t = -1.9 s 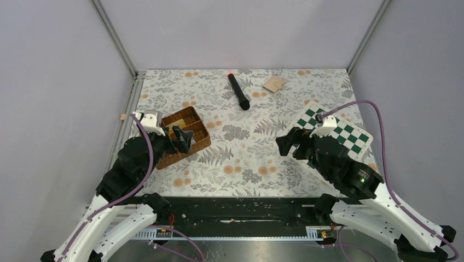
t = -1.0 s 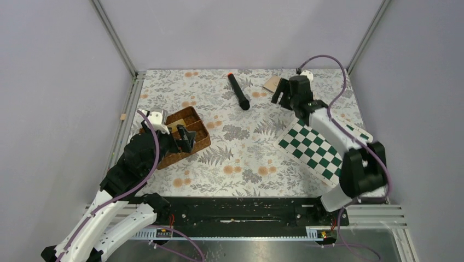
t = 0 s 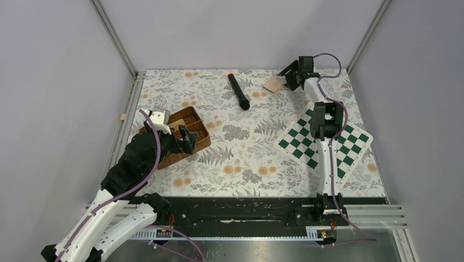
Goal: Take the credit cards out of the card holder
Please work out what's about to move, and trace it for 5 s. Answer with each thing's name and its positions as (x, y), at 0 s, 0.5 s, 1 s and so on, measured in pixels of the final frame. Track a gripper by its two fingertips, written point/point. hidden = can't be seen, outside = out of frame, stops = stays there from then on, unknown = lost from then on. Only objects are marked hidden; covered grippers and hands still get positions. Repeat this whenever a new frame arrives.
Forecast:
tan card holder: (274, 84) (273, 84) (273, 85) (269, 92) (268, 107) (268, 111) (268, 111) (262, 117) (255, 131) (248, 151) (244, 162)
robot's left gripper: (175, 129)/(197, 132) (176, 129)/(198, 132) (176, 129)/(198, 132) (176, 129)/(198, 132) (175, 128)/(197, 132) (175, 136)/(197, 139) (176, 138)/(197, 141) (177, 139)/(199, 142) (182, 141)/(203, 145) (190, 146)/(208, 150) (201, 161)/(215, 162)
robot's right gripper: (279, 75)/(285, 84) (281, 79)/(284, 85) (281, 83)/(282, 84) (277, 94)/(277, 94) (275, 113)/(275, 113) (268, 106)/(277, 110) (268, 98)/(278, 102) (264, 106)/(271, 108) (254, 119)/(259, 119) (245, 140)/(249, 138) (245, 150)/(251, 146)

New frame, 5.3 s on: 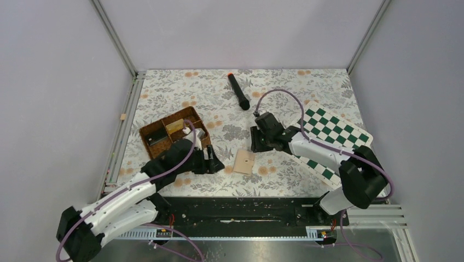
robot's left gripper: (211, 166)/(224, 166) (224, 167)/(235, 168) (225, 165)/(236, 165) (226, 167)/(236, 167) (230, 164)/(236, 162) (236, 161)/(240, 160) (238, 161)/(241, 160) stops
robot's right gripper: (252, 149)/(258, 148) (247, 154)/(254, 154) (245, 153)/(253, 153) (244, 151)/(250, 151) (247, 155)/(254, 153) (244, 158)/(251, 156) (244, 160)/(251, 158) (245, 163)/(252, 161) (248, 162)/(249, 161) (251, 162)/(251, 162) (261, 162)/(261, 162)

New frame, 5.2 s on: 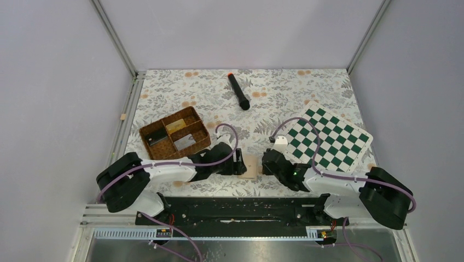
robot's left gripper: (232, 169)/(246, 169) (233, 169)/(251, 173) (236, 170)/(255, 177) (229, 166)/(248, 170) (222, 162)/(239, 163) (234, 159)/(253, 169) (239, 160)/(256, 172) (237, 162)/(253, 173) (239, 161)/(253, 170) (244, 162)/(248, 164) (244, 159)/(244, 159)

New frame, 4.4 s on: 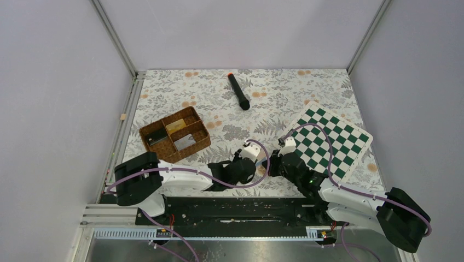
tan card holder: (256, 162) (254, 160) (253, 160) (251, 160) (249, 161) (246, 162) stops
robot's left gripper: (243, 162)/(248, 165) (244, 159)/(244, 159) (240, 157)/(240, 157) (237, 162)/(237, 162) (234, 166)/(234, 166) (228, 171)/(228, 171) (222, 173)/(228, 173) (240, 159)/(248, 160) (239, 160)/(245, 160) (236, 161)/(241, 161) (239, 164)/(242, 164)
robot's right gripper: (263, 162)/(263, 162) (264, 162)/(264, 162) (266, 161)/(269, 160) (263, 157)/(271, 157) (251, 162)/(258, 163) stops

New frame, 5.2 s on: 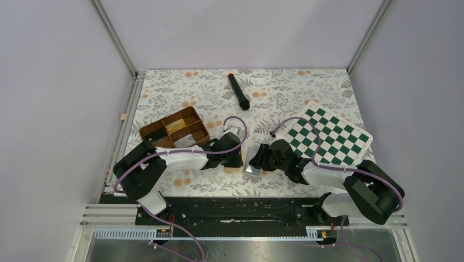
robot's left gripper: (239, 163)/(242, 164) (239, 163)/(243, 164) (239, 163)/(243, 164) (239, 163)/(243, 164) (238, 164)/(243, 164) (237, 165)/(242, 165) (231, 162)/(237, 162) (227, 160)/(233, 159) (226, 159)/(233, 159) (225, 158)/(231, 158) (224, 156)/(230, 155)
robot's right gripper: (250, 162)/(256, 163) (246, 161)/(253, 162) (252, 162)/(261, 164) (250, 160)/(258, 162) (248, 160)/(256, 162) (245, 159)/(250, 160) (244, 159)/(247, 160) (242, 162)/(245, 163) (239, 161)/(244, 162) (237, 159)/(240, 160) (233, 161)/(238, 162)

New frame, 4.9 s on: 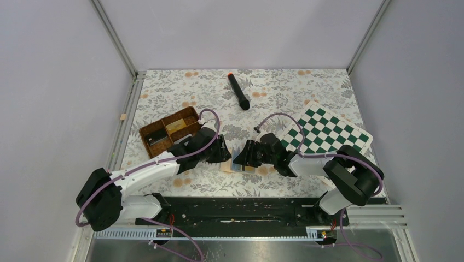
gold credit card: hidden (231, 160) (231, 161) (232, 161) (233, 160) (235, 160) (237, 159) (244, 159) (240, 160) (239, 166) (240, 171)
robot's left gripper: (224, 156)/(230, 155) (223, 156)/(229, 156) (224, 159)/(229, 159) (225, 164)/(228, 163) (226, 163)/(229, 163) (226, 163)/(229, 163) (225, 164)/(229, 164) (223, 163)/(229, 162) (227, 145)/(236, 146) (230, 156)/(237, 158) (238, 161)/(238, 161)
robot's right gripper: (234, 161)/(238, 162) (230, 162)/(237, 162) (233, 160)/(239, 160) (233, 159)/(239, 160) (235, 157)/(242, 158) (236, 157)/(238, 158) (241, 156)/(241, 156) (249, 155)/(249, 155) (243, 155)/(243, 155) (243, 164)/(243, 164) (242, 164)/(242, 164)

